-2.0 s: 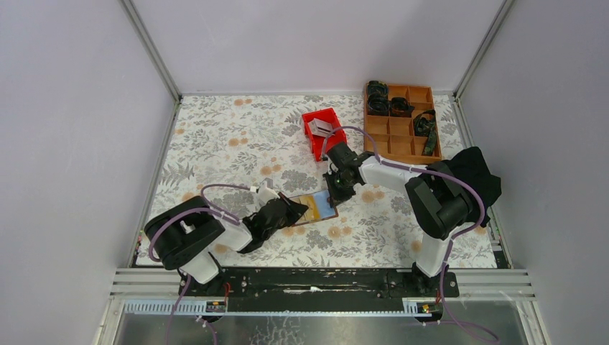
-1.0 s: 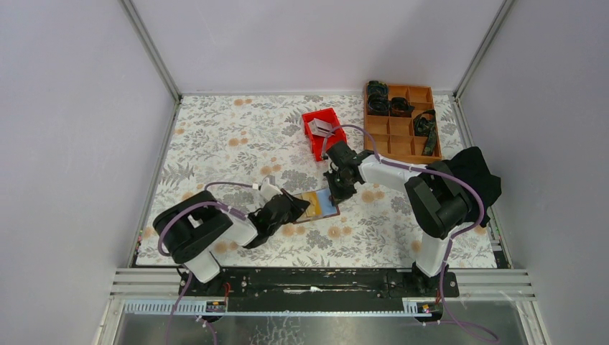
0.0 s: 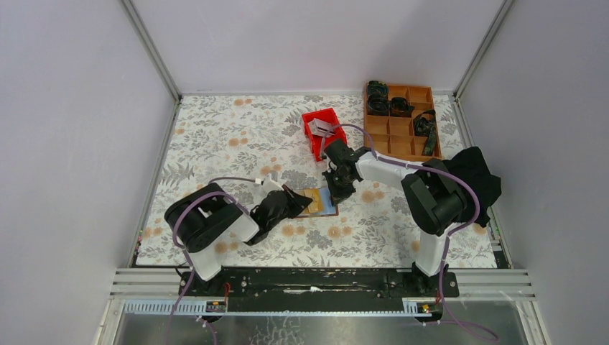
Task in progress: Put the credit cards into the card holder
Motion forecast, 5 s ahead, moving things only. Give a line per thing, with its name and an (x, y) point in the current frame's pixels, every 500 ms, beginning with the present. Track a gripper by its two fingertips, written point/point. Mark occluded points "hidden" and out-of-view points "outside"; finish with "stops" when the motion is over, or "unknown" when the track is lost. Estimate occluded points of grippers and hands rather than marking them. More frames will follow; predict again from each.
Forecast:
brown leather card holder: (314, 202) (314, 203) (314, 204) (313, 205) (308, 208) (304, 206) (300, 203) (293, 206) stops
gold credit card: (312, 201) (313, 203) (319, 202) (321, 202) (317, 205) (314, 204) (312, 203) (304, 206) stops
robot's left gripper: (311, 199)/(311, 199) (311, 202)/(311, 202) (318, 200)/(318, 200) (318, 200)/(324, 196) (311, 204)/(321, 198) (305, 203)/(319, 198) (305, 200)/(321, 195) (295, 203)/(315, 198) (291, 206)/(314, 199) (287, 202)/(307, 195) (284, 210)/(285, 210)

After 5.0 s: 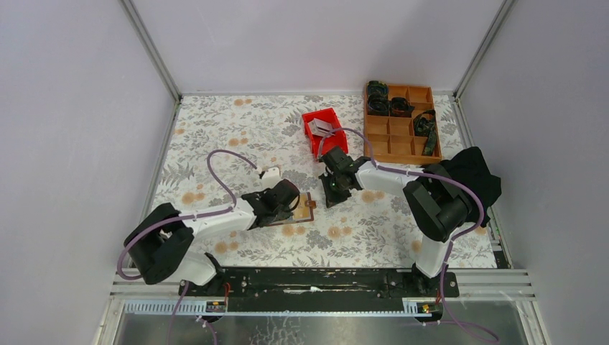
robot's left gripper: (284, 210)/(285, 210) (288, 208)/(289, 208) (290, 208)/(291, 208) (292, 207)/(294, 207) (291, 202)/(297, 201) (266, 217)/(283, 209) (262, 223)/(280, 213) (267, 221)/(283, 212) (267, 218)/(283, 210) (273, 211)/(288, 204) (278, 205)/(292, 198)
robot's right gripper: (328, 205)/(328, 205) (326, 205)/(326, 205) (325, 206)/(325, 206) (324, 206)/(324, 206) (323, 207)/(323, 207) (318, 209)/(324, 208) (311, 214)/(318, 213) stops

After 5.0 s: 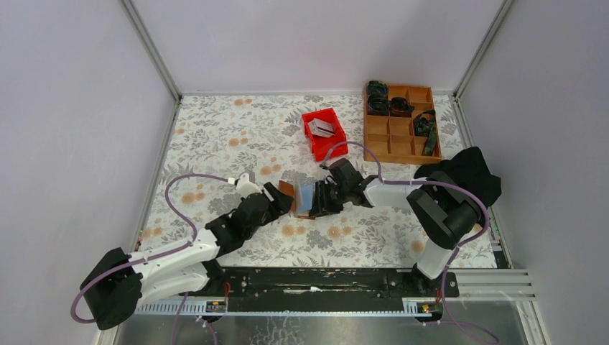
brown leather card holder: (298, 201) (301, 199) (303, 198) (305, 197) (306, 196) (306, 195) (305, 192) (305, 189) (306, 187) (307, 183) (305, 181)
robot's left gripper: (278, 204)/(293, 198) (287, 202)/(300, 195) (295, 199)/(308, 194) (300, 199)/(313, 194) (302, 200)/(315, 195) (302, 200)/(315, 195) (305, 196)/(319, 191) (304, 194)/(317, 189) (302, 191)/(315, 185) (307, 176)/(320, 168) (304, 184)/(317, 175)
robot's right gripper: (310, 214)/(317, 214) (311, 214)/(318, 214) (313, 210)/(320, 209) (317, 204)/(325, 203) (318, 201)/(327, 198) (318, 194)/(328, 192) (318, 190)/(327, 188) (318, 186)/(322, 185) stops

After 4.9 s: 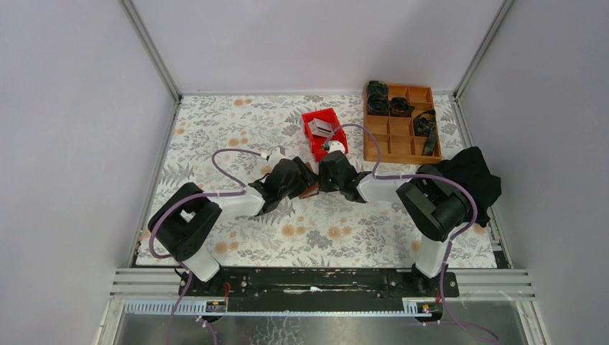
brown leather card holder: (305, 181) (303, 180) (300, 178) (293, 177) (285, 175) stops
robot's left gripper: (304, 184)/(317, 175) (303, 185)/(316, 177) (300, 184)/(311, 176) (298, 195)/(308, 186) (294, 200)/(305, 190) (280, 184)/(291, 174) (269, 188)/(275, 184) (273, 182)/(279, 178) (274, 185)/(280, 181) stops
robot's right gripper: (318, 182)/(322, 182) (316, 180)/(323, 179) (311, 176)/(319, 175) (313, 167)/(320, 166) (315, 164)/(322, 163) (304, 168)/(315, 165) (303, 171)/(313, 168) (298, 175)/(309, 171) (296, 176)/(307, 171) (296, 170)/(306, 166) (296, 166)/(305, 164)

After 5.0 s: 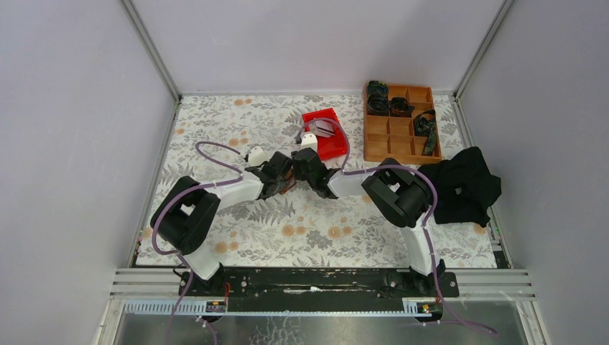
brown leather card holder: (284, 177) (284, 178) (284, 178) (284, 178) (284, 179) (288, 184) (294, 198) (302, 205) (303, 209) stops
robot's left gripper: (274, 188)/(280, 183) (274, 188)/(280, 184) (275, 190)/(279, 186) (275, 190)/(279, 187) (276, 190)/(280, 187) (276, 196)/(290, 187) (280, 203)/(295, 195) (292, 216)/(307, 208) (298, 223)/(313, 215) (301, 223)/(317, 215) (303, 223)/(318, 216)
robot's right gripper: (296, 166)/(305, 164) (293, 171)/(304, 168) (289, 173)/(299, 169) (288, 168)/(297, 164) (290, 167)/(292, 166) (297, 172)/(297, 172) (306, 186)/(306, 186) (313, 194)/(313, 194) (317, 196)/(317, 196) (319, 199)/(320, 198) (320, 199)/(325, 197)

